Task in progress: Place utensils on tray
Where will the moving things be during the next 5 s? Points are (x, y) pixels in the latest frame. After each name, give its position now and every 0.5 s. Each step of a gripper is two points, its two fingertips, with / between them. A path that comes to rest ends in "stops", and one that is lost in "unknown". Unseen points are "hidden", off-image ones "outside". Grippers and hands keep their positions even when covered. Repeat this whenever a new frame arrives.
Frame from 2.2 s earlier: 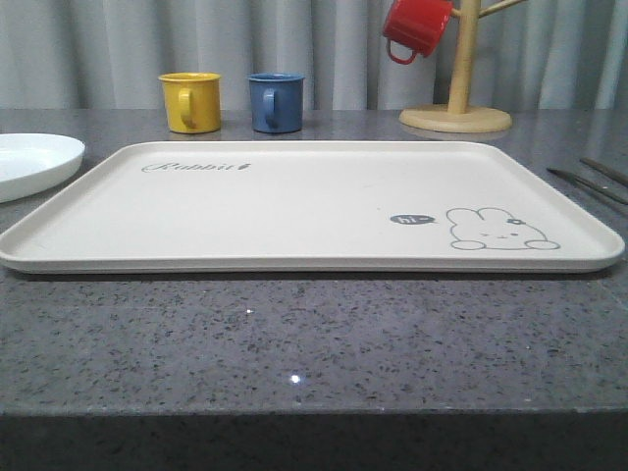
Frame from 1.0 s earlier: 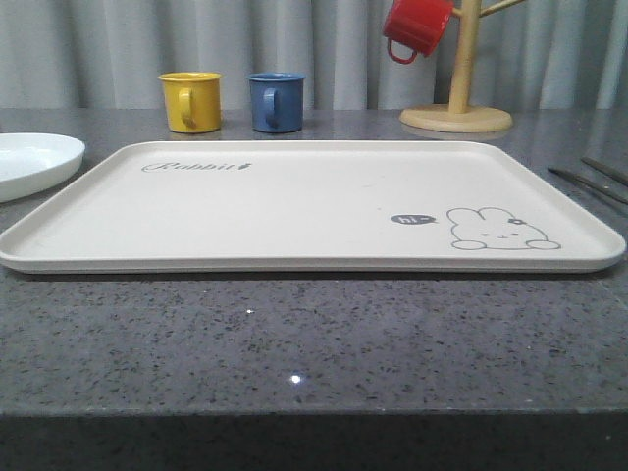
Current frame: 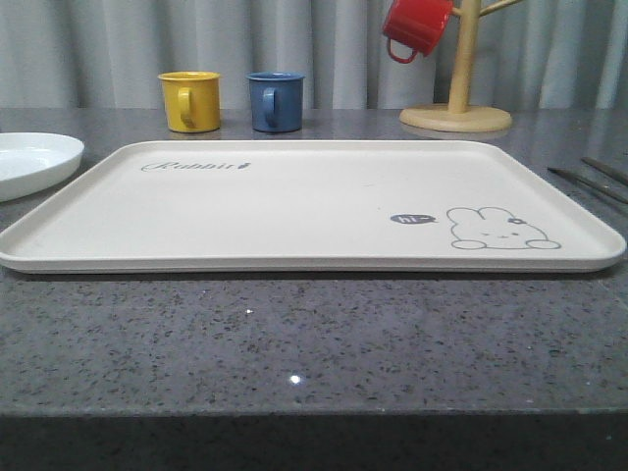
white plate: (5, 168) (6, 168) (46, 104) (154, 119) (209, 191) (213, 202) stops
robot's left gripper: outside outside outside (86, 60)/(87, 60) (114, 170)/(137, 166) outside outside outside stops
robot's right gripper: outside outside outside outside outside outside outside outside (622, 164)/outside (605, 193)/outside (625, 197)/outside

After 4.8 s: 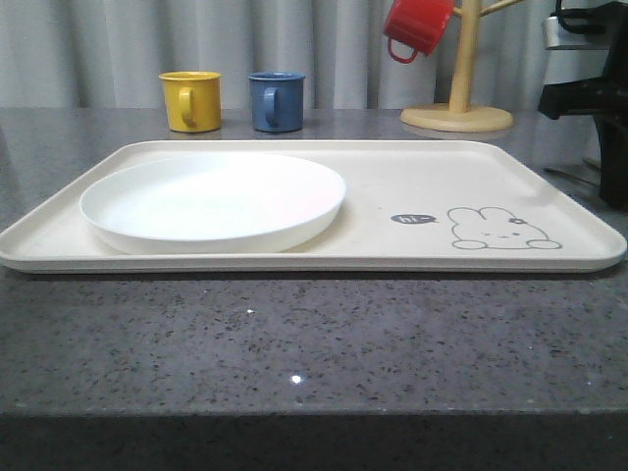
metal fork: (605, 189) (606, 166) (458, 105) (401, 180) (404, 194) (397, 201) stops
robot's right gripper: (621, 196)/outside outside (445, 89)/(454, 90) (386, 161)/(395, 162) (401, 172)/(409, 172) (391, 182)/(412, 183) (450, 83)/(481, 80) outside outside outside outside

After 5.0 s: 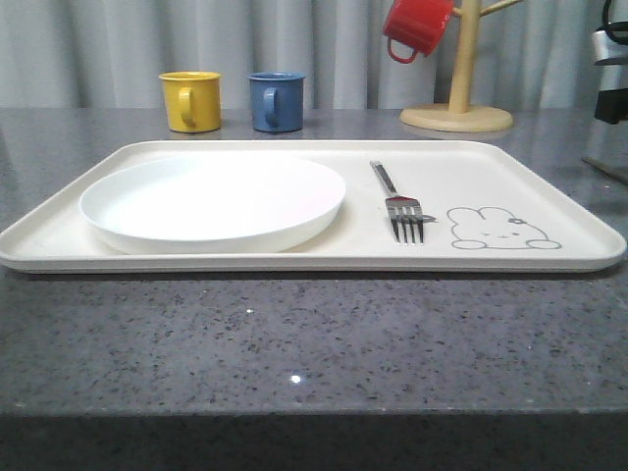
pair of metal chopsticks: (618, 177) (579, 169) (488, 150) (452, 180) (448, 198) stops
robot's right gripper: outside outside (508, 145)/(528, 149) (455, 176)/(475, 181) (450, 191)/(478, 197) (490, 141)/(519, 144) outside outside outside outside outside

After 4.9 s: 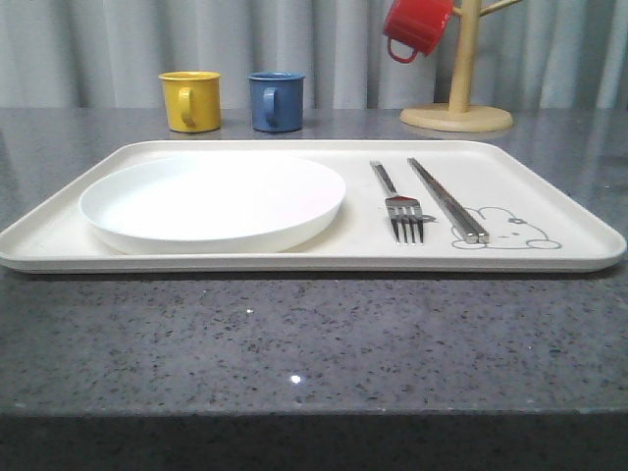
metal spoon: hidden (597, 130) (548, 173) (516, 202) stops
robot's right gripper: outside (588, 126)/(597, 127) (521, 163)/(530, 164) (499, 184)/(514, 187) (497, 126)/(530, 132) outside outside outside outside outside outside

